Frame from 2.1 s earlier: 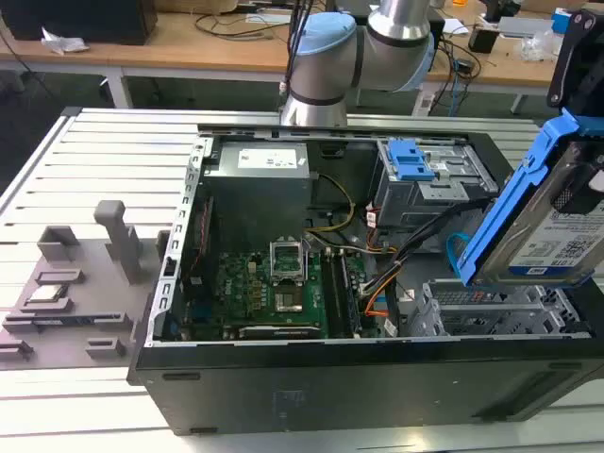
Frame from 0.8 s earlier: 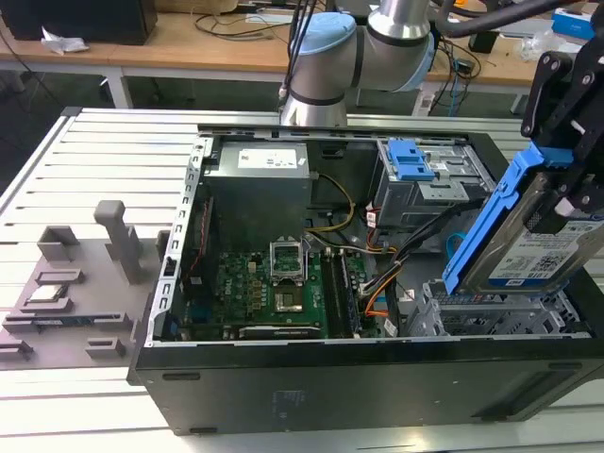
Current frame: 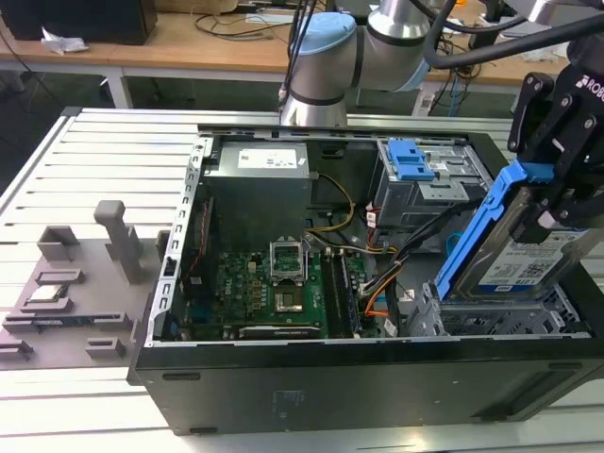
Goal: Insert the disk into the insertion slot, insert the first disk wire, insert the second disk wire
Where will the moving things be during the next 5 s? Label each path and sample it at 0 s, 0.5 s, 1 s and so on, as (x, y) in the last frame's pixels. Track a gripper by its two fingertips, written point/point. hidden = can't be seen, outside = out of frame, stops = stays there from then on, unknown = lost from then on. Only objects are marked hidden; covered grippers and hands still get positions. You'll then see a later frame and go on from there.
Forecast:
hard disk in blue caddy: (536, 236) (530, 240) (525, 245) (519, 249) (515, 253) (513, 255) (513, 255) (502, 270) (475, 309) (469, 317) (469, 317)
black two-finger gripper: (520, 229)/(525, 241) (514, 235)/(519, 246) (509, 240)/(514, 251) (503, 245)/(508, 256) (500, 249)/(504, 261) (498, 252)/(503, 263) (498, 252)/(503, 263) (496, 247)/(503, 264) (490, 235)/(505, 267) (492, 234)/(506, 264) (497, 237)/(507, 259)

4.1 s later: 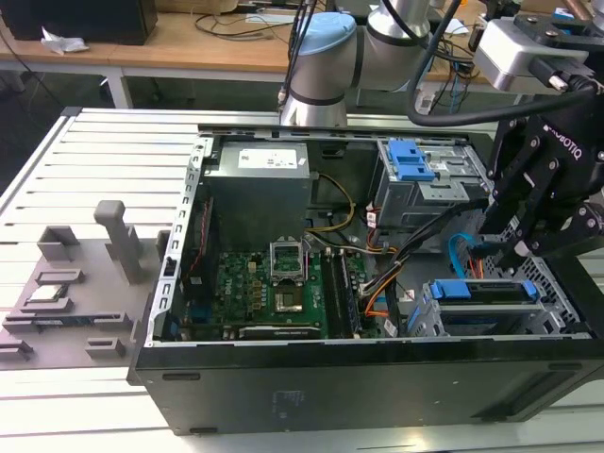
black two-finger gripper: (489, 232)/(505, 267) (493, 235)/(506, 263) (498, 238)/(507, 258) (502, 241)/(508, 254) (504, 241)/(508, 249) (501, 236)/(506, 245) (499, 231)/(503, 241) (496, 232)/(500, 241) (493, 233)/(497, 243) (492, 235)/(497, 246) (490, 237)/(497, 249)

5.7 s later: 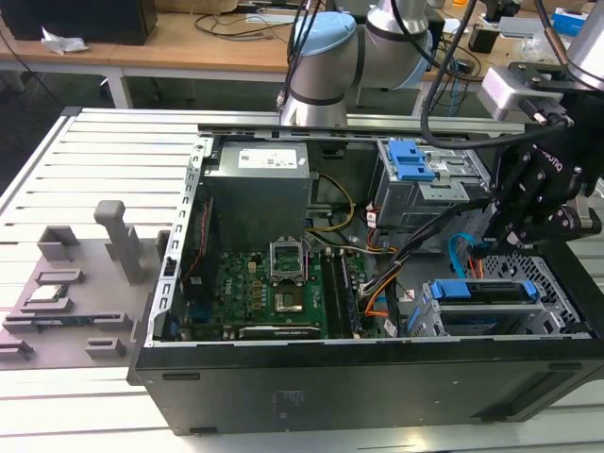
multicolored disk power wire: (479, 262) (479, 262) (478, 262) (478, 262) (482, 265) (487, 266) stops
black two-finger gripper: (489, 240)/(496, 253) (488, 242)/(495, 256) (489, 247)/(493, 255) (490, 248)/(494, 256) (495, 260)/(499, 268) (500, 273)/(504, 280) (501, 276)/(505, 284) (501, 277)/(505, 285) (500, 280)/(504, 287) (502, 277)/(505, 285) (508, 267)/(511, 275)

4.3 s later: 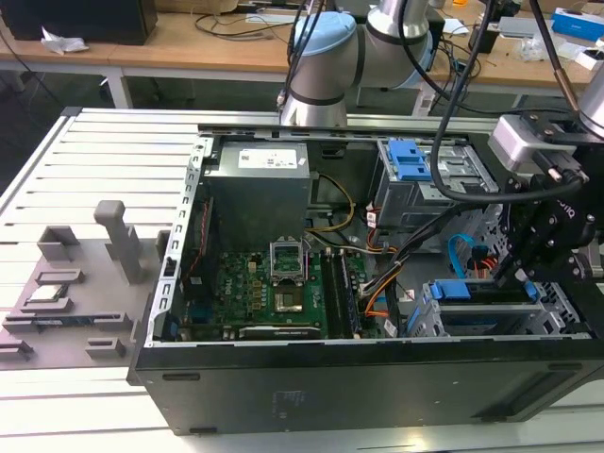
black two-finger gripper: (499, 281)/(503, 289) (505, 271)/(509, 279) (511, 261)/(515, 269) (517, 251)/(521, 259) (520, 243)/(526, 253) (518, 240)/(527, 254) (512, 240)/(523, 256) (500, 245)/(509, 259) (489, 250)/(496, 262) (477, 255)/(482, 265) (473, 260)/(477, 268)

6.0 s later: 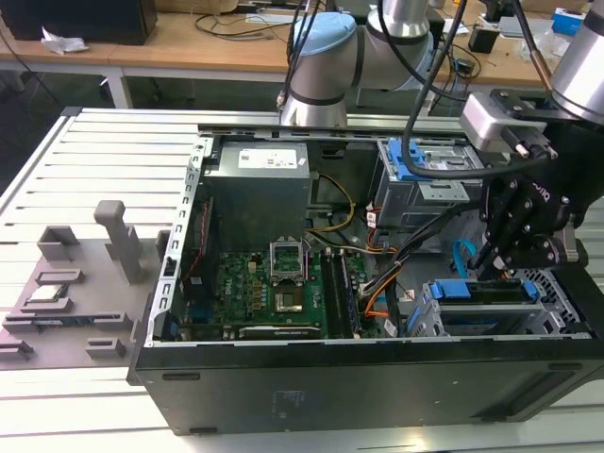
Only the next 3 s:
black two-finger gripper: (479, 272)/(483, 280) (482, 275)/(486, 284) (484, 279)/(488, 287) (483, 281)/(487, 290) (486, 278)/(490, 287) (491, 267)/(496, 277) (503, 247)/(507, 255)

